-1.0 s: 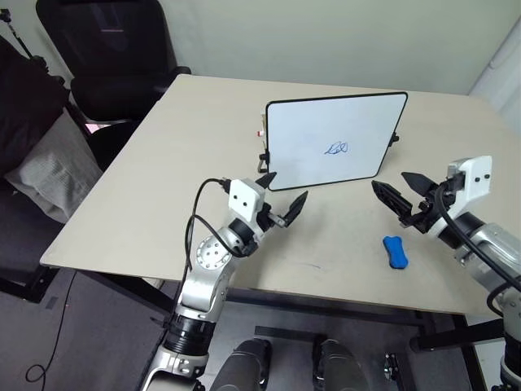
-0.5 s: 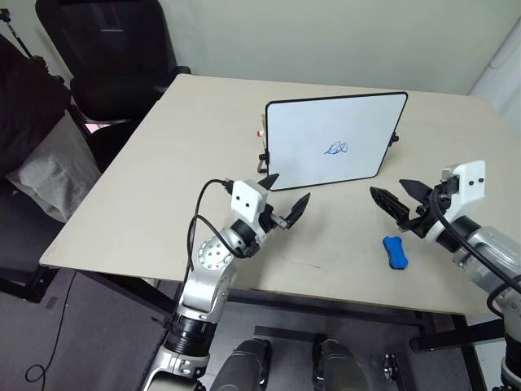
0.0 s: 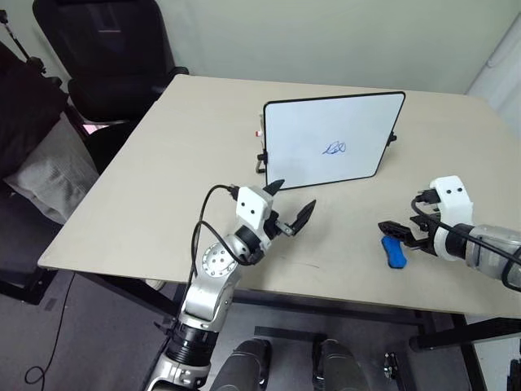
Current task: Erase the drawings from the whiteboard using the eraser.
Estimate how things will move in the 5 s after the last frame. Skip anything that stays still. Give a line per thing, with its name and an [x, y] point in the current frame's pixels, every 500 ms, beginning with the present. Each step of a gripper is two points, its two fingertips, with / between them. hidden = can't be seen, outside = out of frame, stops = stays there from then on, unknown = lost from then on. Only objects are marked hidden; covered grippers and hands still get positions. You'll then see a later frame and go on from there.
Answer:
blue eraser: [394, 252] [395, 253] [395, 247] [388, 239] [359, 169] [336, 150] [325, 154] [329, 156] [337, 155] [338, 148] [356, 138]
black-framed whiteboard: [329, 139] [331, 139] [331, 139] [328, 139] [328, 139] [327, 139] [323, 138] [319, 136] [315, 135] [308, 134] [307, 134]
left gripper: [285, 179]/[316, 200] [282, 180]/[313, 200] [287, 179]/[318, 200] [288, 179]/[319, 199] [282, 177]/[313, 195] [276, 175]/[307, 194] [271, 174]/[302, 192] [269, 173]/[300, 191] stops
right gripper: [378, 224]/[409, 218] [378, 251]/[408, 244] [390, 257]/[402, 244] [386, 247]/[397, 237] [356, 178]/[367, 173] [331, 160]/[343, 155] [320, 163]/[332, 157] [323, 164]/[335, 158] [330, 162]/[343, 157] [331, 154]/[344, 150] [348, 144]/[361, 141]

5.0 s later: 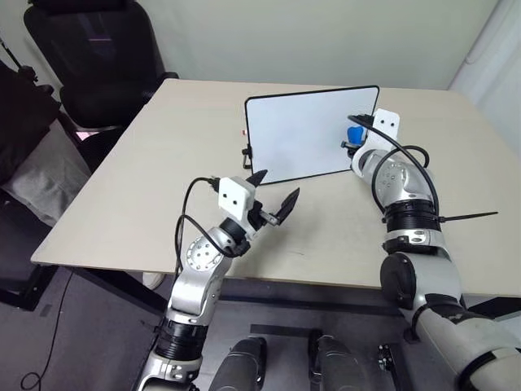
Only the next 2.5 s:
blue eraser: [356, 138] [335, 147] [321, 154] [351, 174] [381, 193] [401, 210]
right gripper: [348, 144]/[361, 141] [328, 152]/[341, 149] [314, 159]/[327, 156] [345, 180]/[358, 176] [375, 200]/[389, 196] [395, 218]/[409, 214]

